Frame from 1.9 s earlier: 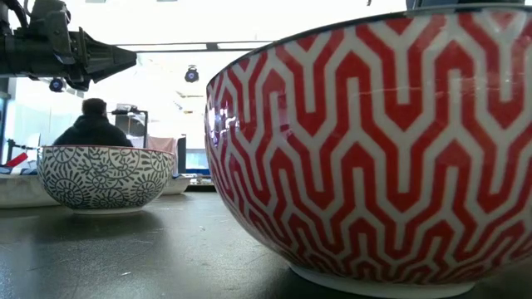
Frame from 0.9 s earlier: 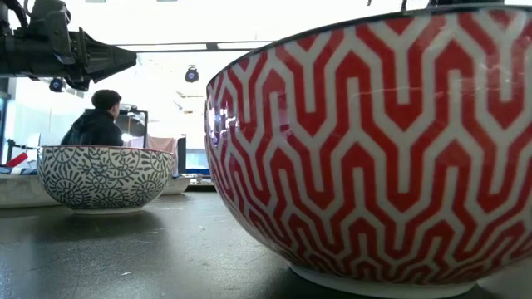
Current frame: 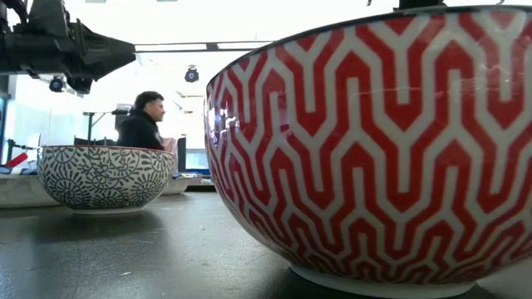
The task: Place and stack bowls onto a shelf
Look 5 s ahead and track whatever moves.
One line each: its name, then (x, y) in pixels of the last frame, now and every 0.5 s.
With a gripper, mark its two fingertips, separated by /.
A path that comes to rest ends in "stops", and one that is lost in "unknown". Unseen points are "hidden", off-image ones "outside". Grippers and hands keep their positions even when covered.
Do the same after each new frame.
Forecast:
left gripper: (134, 48)/(136, 57) (137, 57)/(142, 73) (125, 79)/(134, 97) (103, 109)/(118, 125) (81, 139)/(101, 154) (88, 168)/(100, 167) (93, 185)/(100, 175) outside outside outside outside

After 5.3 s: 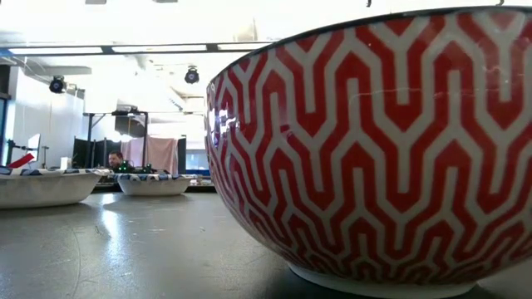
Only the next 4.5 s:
black-and-white patterned bowl: hidden hidden hidden hidden (319, 0) (356, 3) hidden hidden hidden hidden

